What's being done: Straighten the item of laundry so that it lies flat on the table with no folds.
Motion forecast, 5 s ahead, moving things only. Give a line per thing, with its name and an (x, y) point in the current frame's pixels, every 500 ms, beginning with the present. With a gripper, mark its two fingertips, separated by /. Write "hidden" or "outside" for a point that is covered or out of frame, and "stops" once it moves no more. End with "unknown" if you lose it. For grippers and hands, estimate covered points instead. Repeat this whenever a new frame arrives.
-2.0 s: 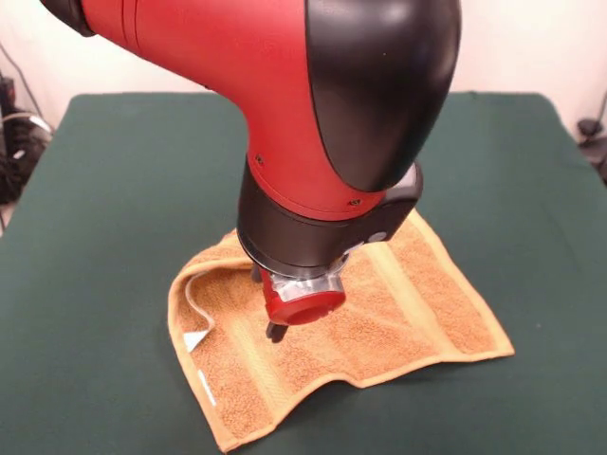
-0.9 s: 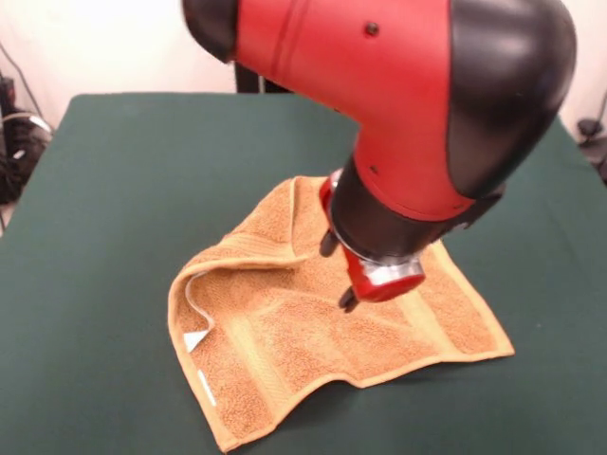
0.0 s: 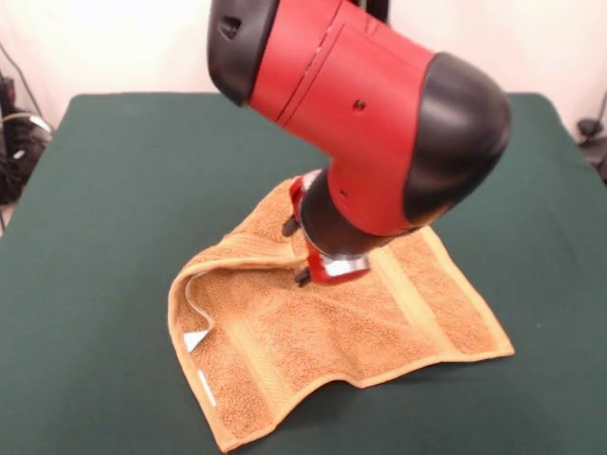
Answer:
gripper: (294, 276)/(285, 239) (264, 270)/(257, 235) (265, 271)/(258, 237) (237, 228)/(232, 192) (199, 114)/(196, 74) (205, 127)/(200, 87) (213, 195)/(205, 158) (239, 262)/(227, 226) (254, 279)/(240, 243) (269, 292)/(256, 257) (271, 301)/(259, 268)

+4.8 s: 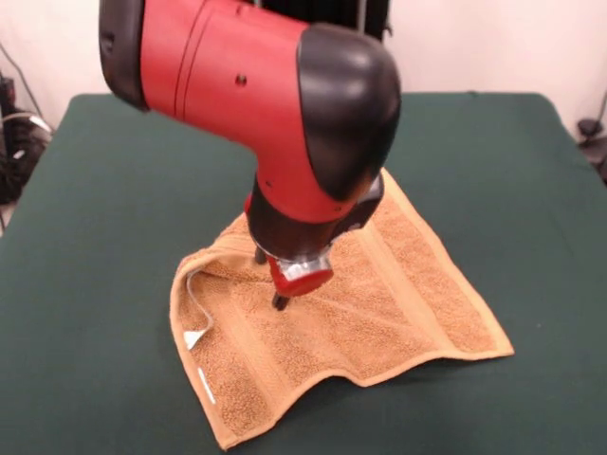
gripper: (272, 299)/(259, 266) (271, 301)/(258, 268) (271, 296)/(259, 262) (274, 231)/(262, 195) (261, 227)/(249, 191) (241, 275)/(229, 239) (244, 278)/(233, 244) (247, 279)/(236, 246) (246, 283)/(235, 251) (244, 275)/(234, 243) (225, 244)/(216, 212)

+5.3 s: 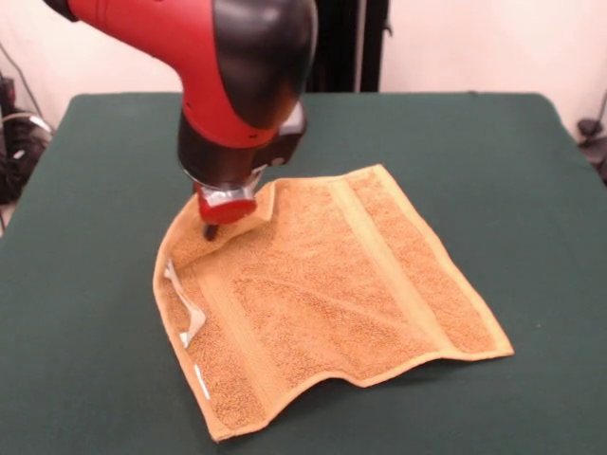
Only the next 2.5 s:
gripper: (201, 230)/(193, 198) (186, 228)/(179, 196) (174, 204)/(167, 171) (111, 126)/(103, 89) (61, 92)/(55, 52) (71, 137)/(63, 99)

